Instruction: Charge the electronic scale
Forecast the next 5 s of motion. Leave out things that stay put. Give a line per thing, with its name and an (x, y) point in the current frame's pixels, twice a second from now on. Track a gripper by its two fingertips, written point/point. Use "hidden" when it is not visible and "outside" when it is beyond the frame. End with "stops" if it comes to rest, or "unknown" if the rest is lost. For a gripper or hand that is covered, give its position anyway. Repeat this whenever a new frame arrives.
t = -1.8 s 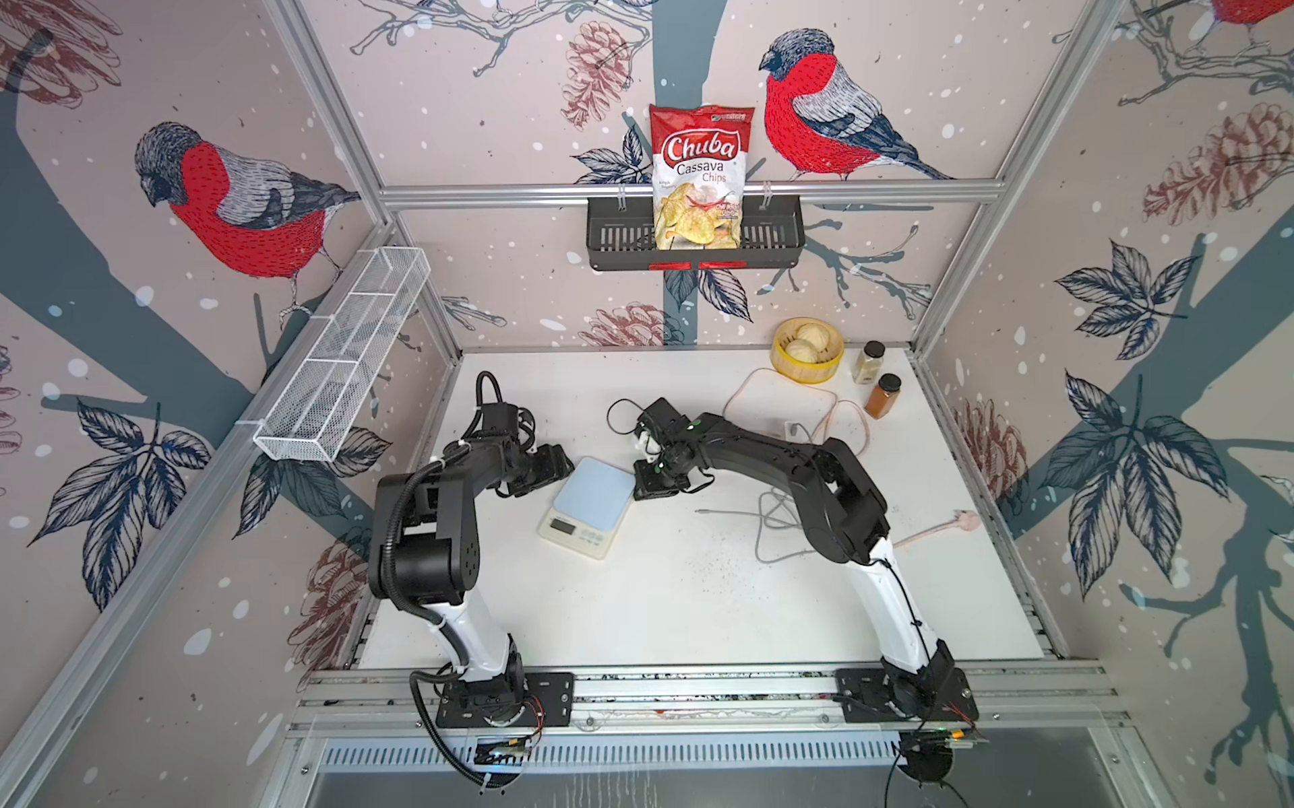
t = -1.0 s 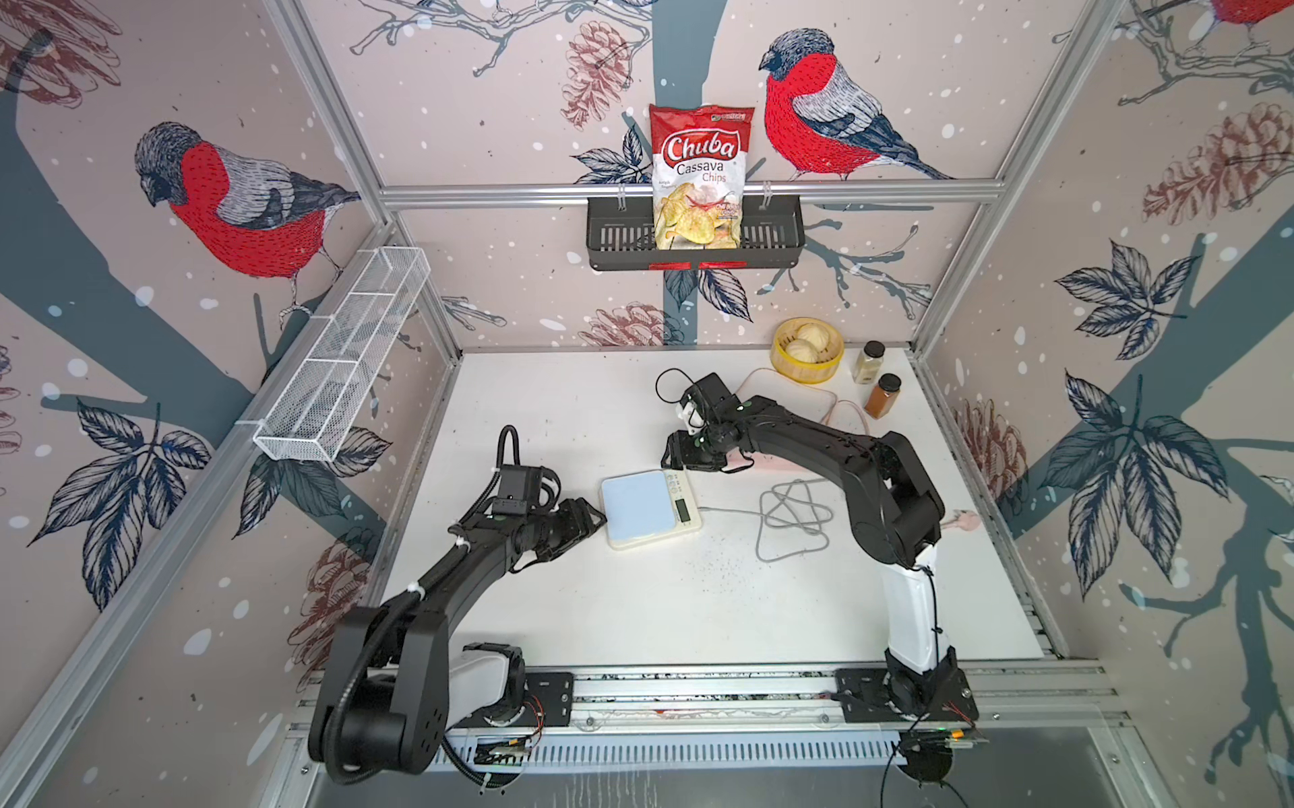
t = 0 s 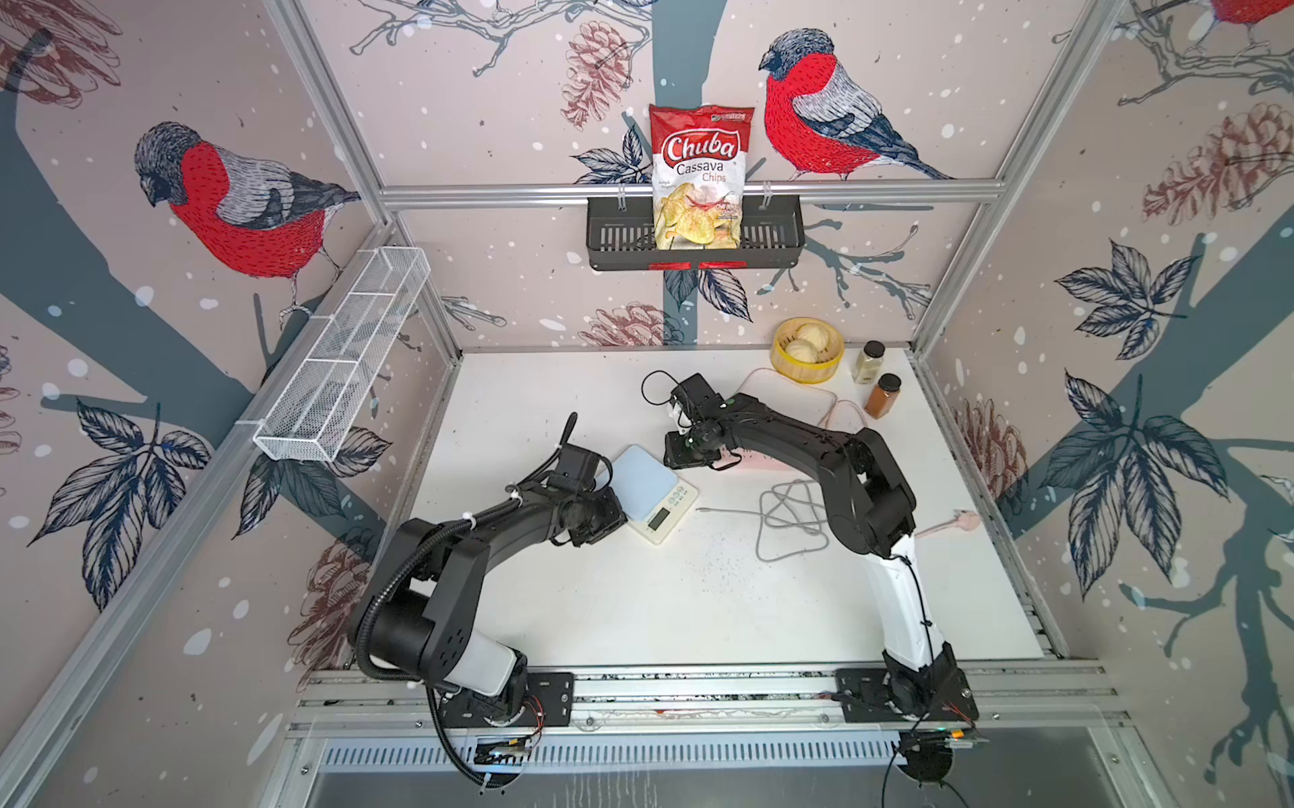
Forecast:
electronic scale: (651, 493) (643, 485) (643, 485) (645, 485) (648, 483) (651, 478) (624, 459) (612, 463) (606, 474) (603, 470) (611, 457)
robot's left gripper: (614, 525)/(626, 517) (592, 487)/(613, 474) (593, 494)/(616, 479) (599, 502)/(619, 485) (612, 497)/(628, 480) (636, 487)/(644, 479) (613, 465)/(620, 459) (592, 481)/(600, 476) stops
robot's right gripper: (663, 466)/(680, 464) (671, 469)/(691, 471) (671, 483)/(692, 489) (677, 481)/(687, 486) (685, 482)/(695, 488) (685, 479)/(697, 485) (693, 457)/(712, 453) (708, 511)/(720, 499) (701, 508)/(708, 501) (700, 499)/(702, 498) (674, 498)/(675, 496)

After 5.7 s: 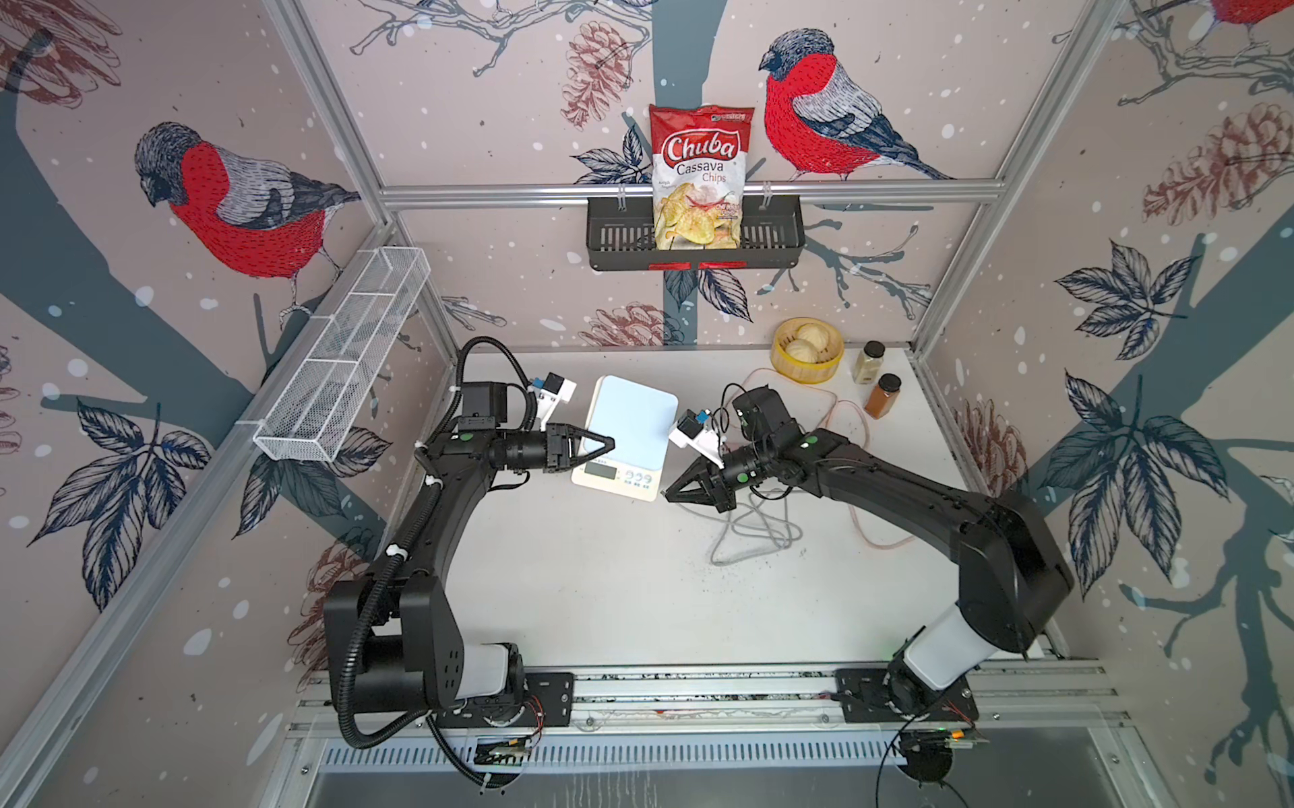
electronic scale: (625, 436) (626, 492) (623, 504) stops
robot's left gripper: (609, 446)/(612, 444) (609, 503)/(616, 499) (577, 483)/(607, 477) (620, 451)/(639, 465) (651, 471)/(657, 479) (657, 481)/(658, 483) (658, 480)/(658, 481) (641, 472)/(642, 472) stops
robot's right gripper: (668, 497)/(668, 496) (669, 503)/(670, 501) (671, 482)/(672, 480) (666, 484)/(667, 482) (663, 486)/(662, 485) (663, 488)/(663, 486) (663, 487)/(664, 474) (663, 485)/(672, 466) (652, 482)/(659, 466) (655, 483)/(657, 477) (656, 478)/(657, 477)

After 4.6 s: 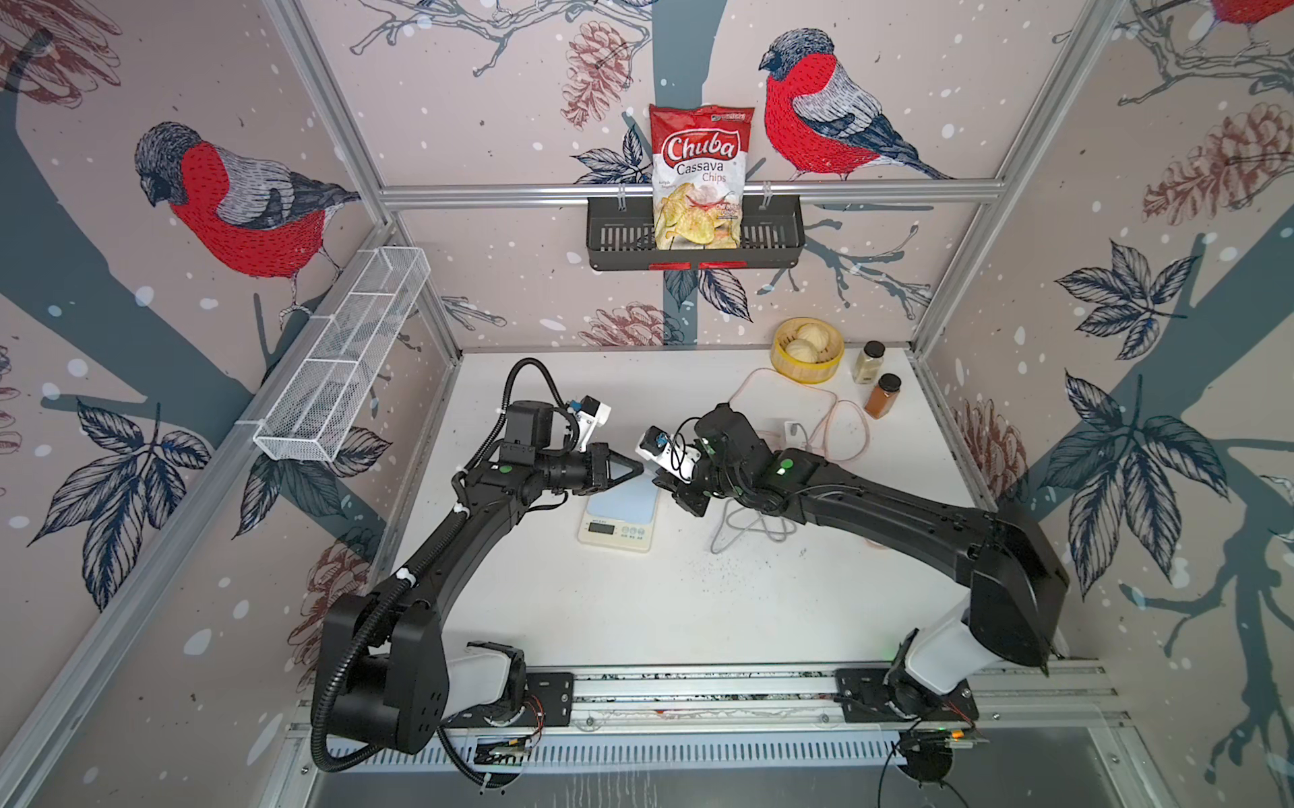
electronic scale: (621, 505) (621, 505) (621, 505) (626, 500) (628, 497) (626, 495) (625, 491) (625, 469) (629, 410) (629, 425) (627, 433)
grey charging cable: (752, 517) (752, 517) (764, 547) (759, 549) (755, 549) (753, 547) (752, 545) (764, 537) (764, 529) stops
robot's left gripper: (641, 468)/(641, 468) (637, 468)/(641, 466) (567, 496)/(601, 481) (580, 524)/(607, 509) (593, 515)/(612, 501) (595, 515)/(610, 500) (602, 515)/(611, 505) (605, 488)/(609, 484) (603, 434)/(606, 432) (603, 451)/(607, 448) (604, 458)/(607, 455)
robot's right gripper: (655, 482)/(658, 475) (657, 479)/(657, 478) (686, 532)/(687, 531) (680, 548)/(681, 547) (664, 541)/(665, 541) (662, 541)/(663, 540) (662, 540)/(662, 539) (684, 513)/(685, 512) (688, 491)/(688, 490) stops

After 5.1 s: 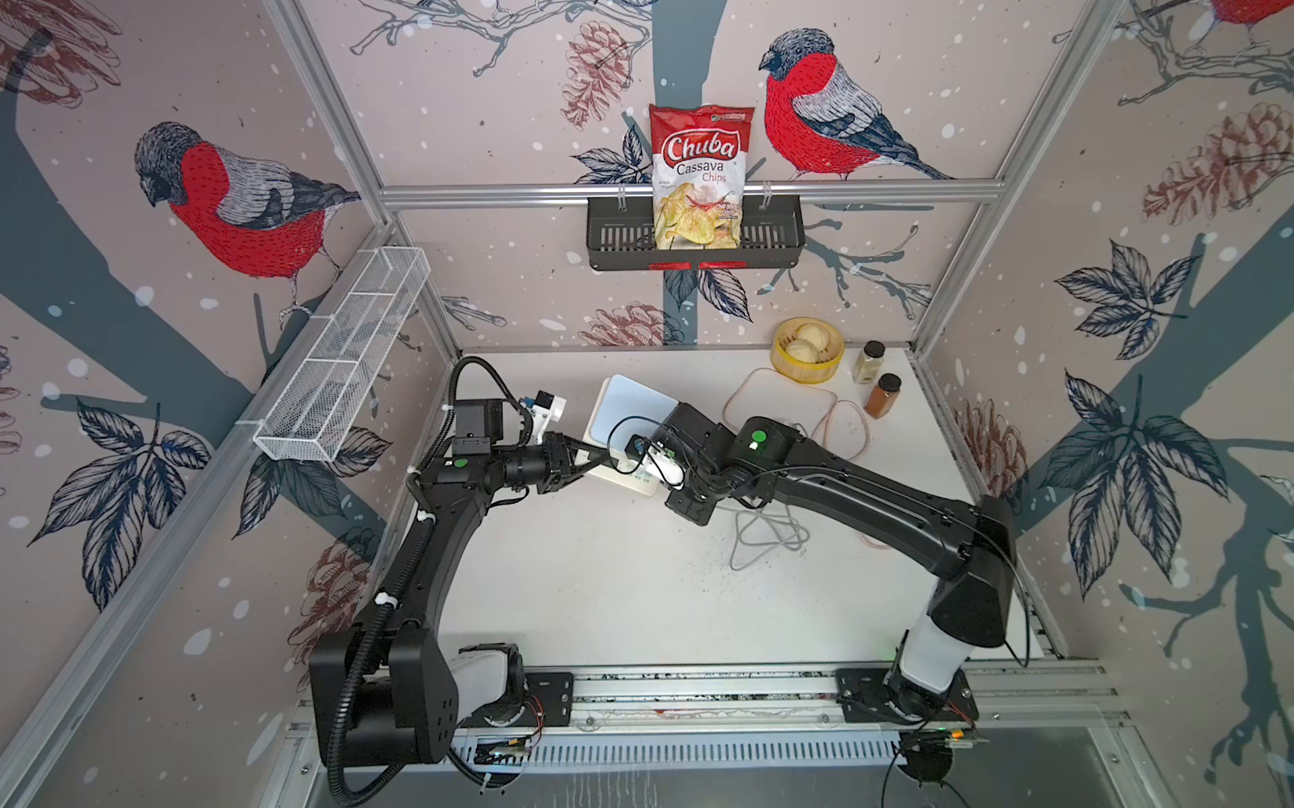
electronic scale: (627, 434) (628, 438) (629, 443) (632, 449) (635, 452) (635, 452) (641, 452) (647, 459) (639, 450) stops
robot's left gripper: (604, 459)/(607, 455) (604, 462)/(608, 459) (605, 467)/(608, 463) (609, 475)/(612, 471) (611, 479)/(614, 476) (610, 478)/(613, 474) (614, 478)/(618, 475) (619, 483)/(621, 479) (611, 474)/(613, 470) stops
robot's right gripper: (678, 494)/(679, 492) (678, 497)/(678, 496) (678, 502)/(679, 500) (682, 508)/(682, 506) (683, 516)/(684, 514) (681, 515)/(682, 514) (682, 523)/(682, 521) (683, 510)/(683, 509) stops

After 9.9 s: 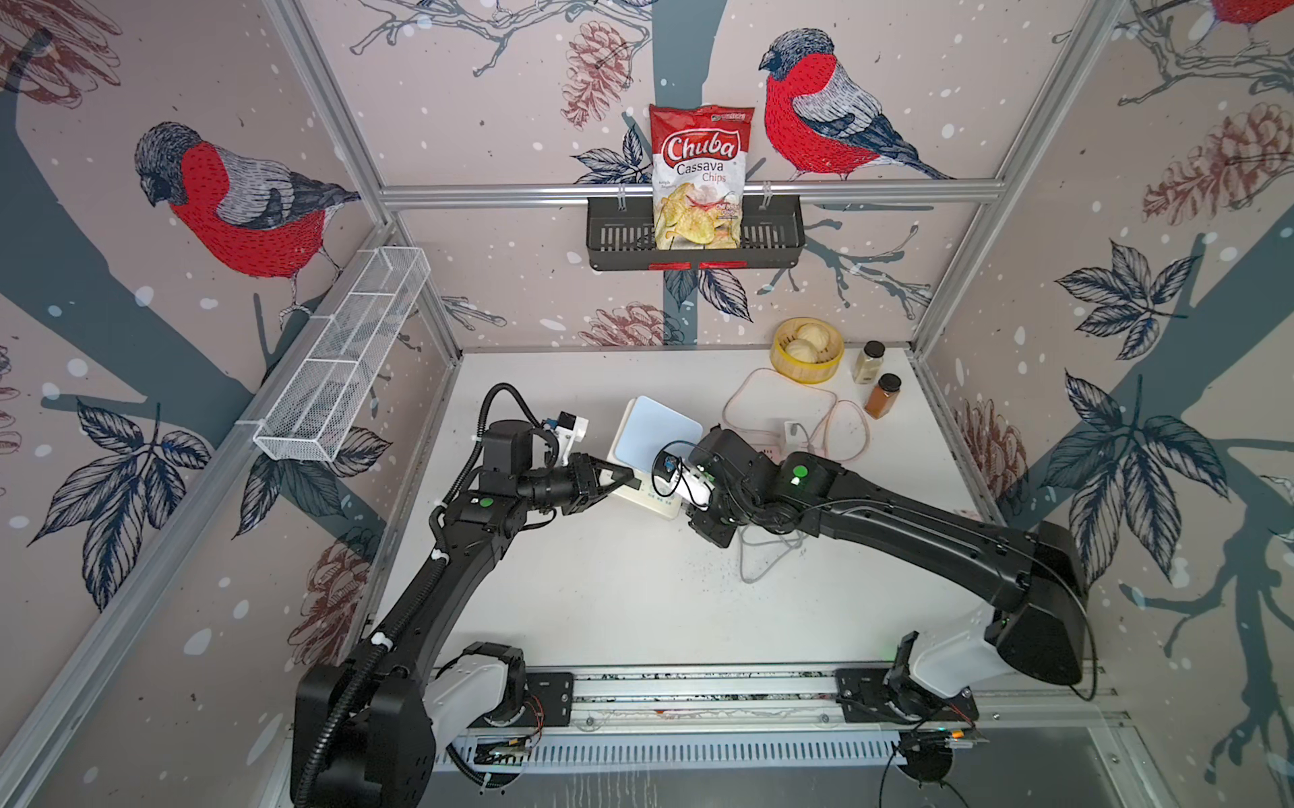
robot's left gripper: (629, 480)/(633, 476) (641, 481)/(645, 477) (655, 484)/(659, 480) (658, 485)/(661, 481) (644, 468)/(648, 464) (625, 464)/(628, 459) (625, 461)/(629, 456) (626, 461)/(629, 456) (624, 462)/(628, 458) (630, 469)/(634, 465) (635, 470)/(639, 465)
robot's right gripper: (687, 513)/(689, 509) (696, 519)/(698, 515) (711, 518)/(713, 514) (708, 522)/(713, 517) (682, 486)/(694, 474) (699, 429)/(724, 409) (678, 504)/(695, 478) (679, 512)/(690, 489) (680, 501)/(681, 499) stops

